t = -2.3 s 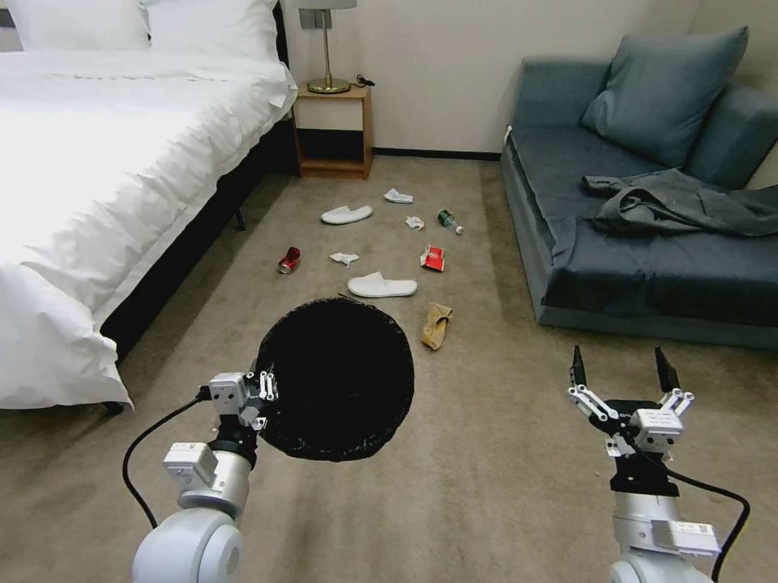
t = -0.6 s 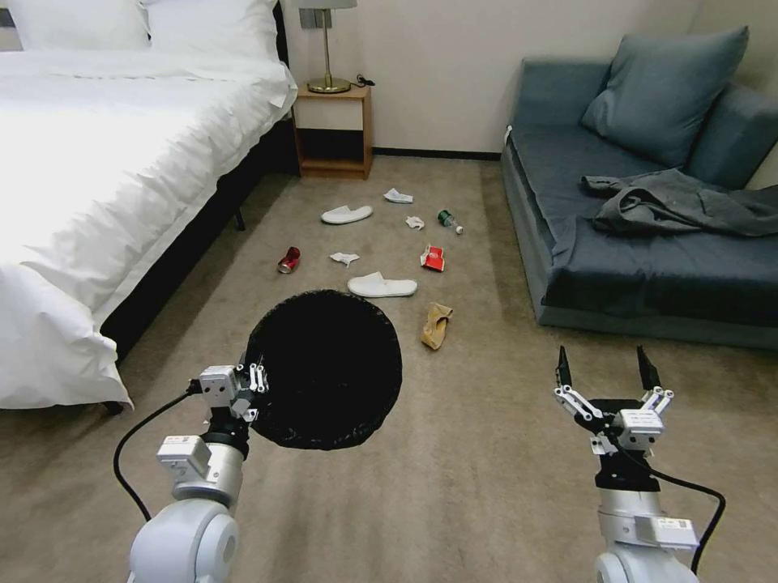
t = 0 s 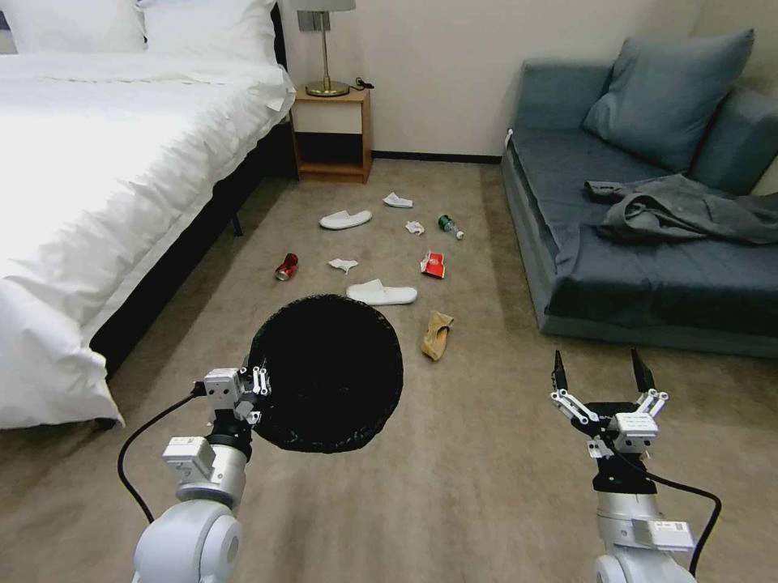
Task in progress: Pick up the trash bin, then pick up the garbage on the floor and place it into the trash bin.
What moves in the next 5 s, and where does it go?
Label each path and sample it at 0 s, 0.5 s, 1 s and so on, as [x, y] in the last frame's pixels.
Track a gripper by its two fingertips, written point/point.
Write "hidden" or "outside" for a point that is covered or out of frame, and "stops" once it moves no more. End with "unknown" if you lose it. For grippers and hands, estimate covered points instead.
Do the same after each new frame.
black trash bin: [326, 373] [327, 373] [327, 374] [327, 374] [327, 374] [327, 375] [326, 377] [328, 375] [331, 379] [335, 383] [338, 386]
brown paper bag: [436, 335] [445, 388] [449, 418] [451, 423] [455, 453] [464, 513] stops
yellow snack wrapper: hidden hidden hidden hidden [316, 432] [314, 481] stops
robot's left gripper: [261, 348]/[263, 348] [262, 348]/[264, 348] [262, 348]/[264, 348] [262, 349]/[264, 349] [262, 349]/[265, 349] [263, 349]/[265, 349] [262, 350]/[264, 350] [262, 351]/[264, 351] [264, 353]/[266, 353] [275, 370]/[276, 370] [281, 364]/[283, 364]
robot's right gripper: [634, 352]/[559, 353] [634, 354]/[559, 355] [631, 353]/[556, 356] [626, 353]/[552, 358] [625, 353]/[551, 359] [623, 354]/[549, 361] [629, 355]/[553, 359] [635, 349]/[554, 355] [614, 348]/[551, 344] [526, 421]/[475, 414] [513, 459]/[462, 455]

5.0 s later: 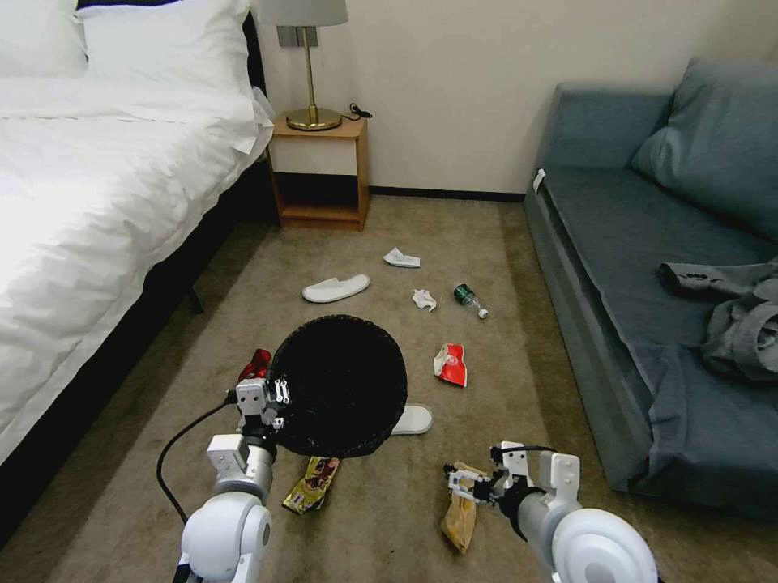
black trash bin: [338, 386] [335, 387] [332, 389] [329, 389] [328, 388] [326, 387] [327, 386] [326, 384] [326, 384] [327, 385] [344, 406]
brown paper bag: [463, 507] [463, 507] [463, 507] [463, 507] [463, 507] [463, 507] [462, 507] [465, 507] [468, 504] [476, 480] [481, 424]
robot's left gripper: [281, 364]/[283, 364] [277, 365]/[279, 365] [272, 367]/[274, 366] [268, 367]/[270, 367] [267, 365]/[269, 365] [264, 366]/[265, 365] [265, 364]/[266, 364] [264, 362]/[266, 362] [264, 362]/[266, 362] [264, 362]/[266, 362] [275, 377]/[277, 377]
robot's right gripper: [513, 459]/[462, 455] [485, 484]/[436, 476] [484, 483]/[437, 478] [495, 478]/[450, 471] [482, 483]/[438, 474] [481, 489]/[439, 479] [482, 486]/[449, 479] [474, 480]/[463, 478] [474, 476]/[474, 476] [477, 465]/[477, 465] [487, 400]/[487, 400]

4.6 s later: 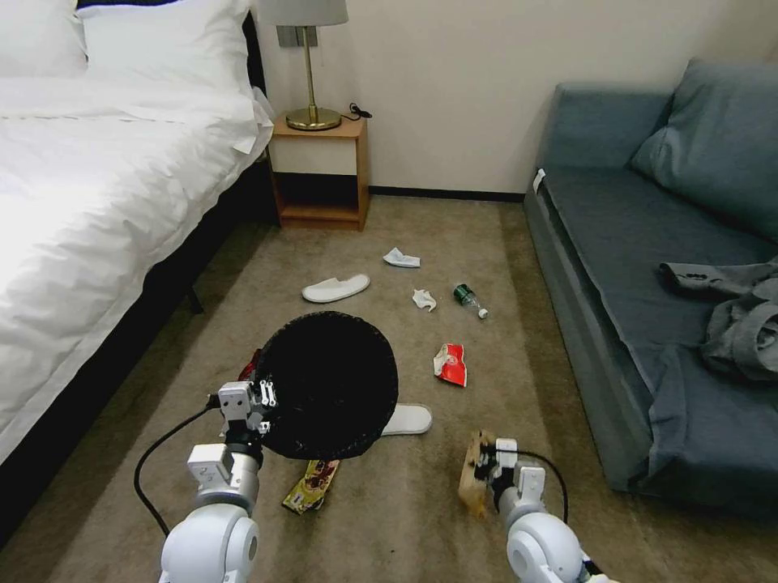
black trash bin: [327, 385] [349, 411] [370, 437] [407, 456] [426, 460] [433, 443] [424, 435] [416, 443] [408, 452] [375, 401] [342, 351]
brown paper bag: [478, 474] [482, 411] [487, 349] [435, 365] [412, 383] [409, 403] [418, 453] [404, 461] [389, 469] [359, 420] [328, 371]
robot's left gripper: [265, 362]/[267, 362] [276, 385]/[278, 385] [314, 413]/[316, 413] [351, 422]/[353, 422] [379, 419]/[381, 419] [383, 403]/[385, 403] [375, 400]/[377, 399] [373, 402]/[374, 402] [358, 416]/[359, 416] [294, 361]/[295, 361] [253, 307]/[255, 307]
robot's right gripper: [479, 457]/[479, 457] [489, 386]/[489, 386] [492, 328]/[492, 329] [444, 345]/[443, 345] [414, 364]/[414, 364] [410, 378]/[410, 378] [419, 370]/[400, 380] [445, 354]/[393, 380] [481, 288]/[419, 315] [527, 299]/[468, 310] [536, 338]/[482, 337]

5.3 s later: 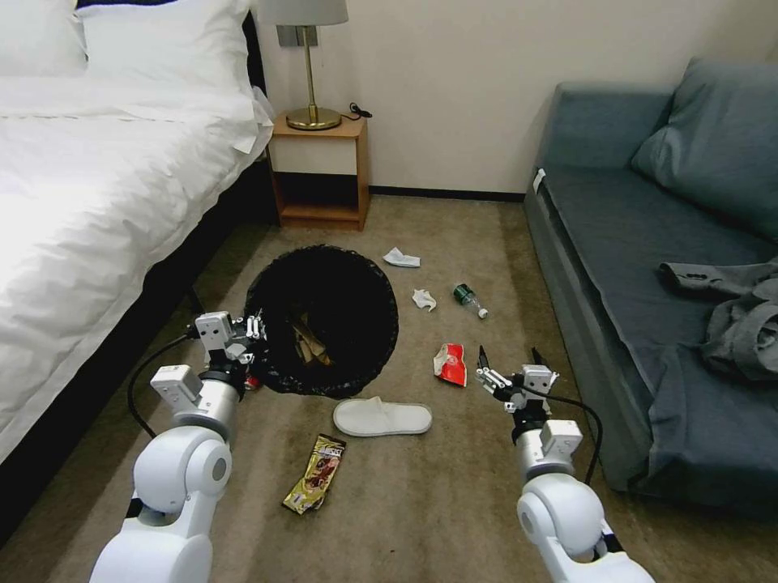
black trash bin: [322, 321] [330, 327] [339, 333] [340, 334] [340, 328] [342, 322] [348, 322] [352, 327] stops
brown paper bag: [310, 341] [318, 346] [327, 351] [327, 351] [325, 344] [327, 338] [336, 337] [341, 341] [342, 343] [337, 340] [336, 340]
yellow snack wrapper: [315, 475] [330, 471] [345, 467] [385, 462] [410, 462] [422, 463] stops
robot's left gripper: [259, 302]/[261, 302] [274, 310]/[275, 309] [280, 312]/[282, 311] [280, 312]/[282, 312] [278, 308]/[280, 308] [280, 300]/[281, 300] [288, 300]/[290, 300] [293, 305]/[294, 305] [291, 305]/[293, 305] stops
robot's right gripper: [534, 351]/[482, 348] [529, 350]/[477, 349] [534, 349]/[480, 351] [540, 350]/[486, 350] [536, 351]/[481, 353] [496, 387]/[451, 383] [455, 405]/[414, 395] [444, 431]/[404, 419] [446, 444]/[407, 432] [443, 446]/[405, 434] [448, 451]/[410, 439]

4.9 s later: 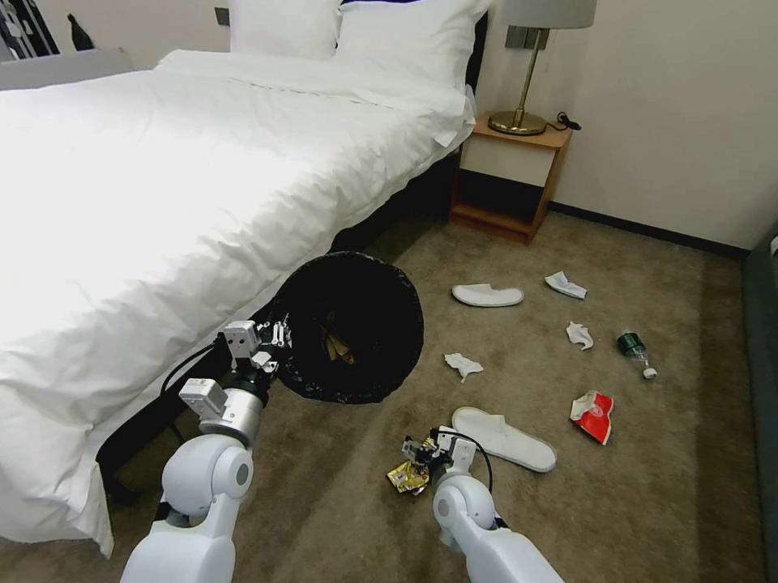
black trash bin: [348, 328] [348, 329] [348, 330] [346, 331] [347, 331] [348, 331] [345, 332] [344, 340] [352, 365] [367, 396] [385, 429]
brown paper bag: [336, 340] [336, 341] [336, 344] [333, 343] [333, 343] [334, 343] [332, 344] [330, 355] [338, 382] [354, 414] [374, 446]
yellow snack wrapper: [422, 463] [422, 463] [422, 463] [426, 463] [432, 464] [436, 465] [436, 466] [452, 422] [474, 374] [469, 352] [445, 347]
robot's left gripper: [286, 305]/[288, 305] [286, 305]/[288, 305] [287, 308]/[288, 308] [286, 308]/[287, 308] [286, 308]/[288, 307] [286, 307]/[288, 307] [285, 310]/[286, 310] [284, 320]/[286, 320] [290, 338]/[292, 338] [315, 383]/[317, 382] [339, 412]/[340, 412]
robot's right gripper: [447, 450]/[408, 438] [450, 454]/[412, 442] [449, 461]/[412, 449] [448, 466]/[416, 456] [444, 466]/[429, 461] [439, 464]/[439, 464] [443, 455]/[443, 455] [458, 400]/[458, 400] [479, 369]/[479, 369] [492, 313]/[491, 313] [462, 306]/[462, 306]

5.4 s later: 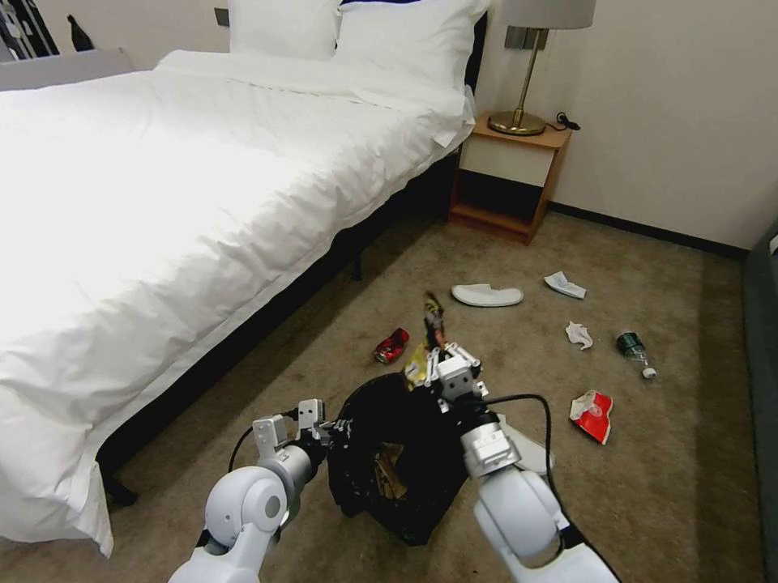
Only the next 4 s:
black trash bin: [399, 455] [402, 450] [403, 443] [401, 440] [397, 441] [385, 426] [366, 379] [361, 353] [363, 357]
brown paper bag: [389, 471] [391, 465] [390, 460] [387, 457] [383, 459] [372, 444] [354, 398] [349, 368] [353, 370]
yellow snack wrapper: [425, 344] [407, 362] [404, 388] [419, 453] [423, 459] [415, 441] [397, 389] [390, 361] [394, 364]
robot's left gripper: [354, 417]/[355, 417] [356, 412]/[357, 412] [354, 406]/[355, 406] [351, 405]/[352, 405] [349, 406]/[350, 406] [340, 410]/[341, 409] [311, 356]/[312, 355] [304, 334]/[306, 334] [311, 340]/[312, 339]
robot's right gripper: [424, 325]/[424, 325] [405, 344]/[404, 344] [404, 353]/[400, 355] [420, 348]/[385, 364] [433, 337]/[378, 362] [501, 285]/[439, 304] [562, 322]/[503, 325] [553, 353]/[500, 353] [558, 361]/[504, 360]

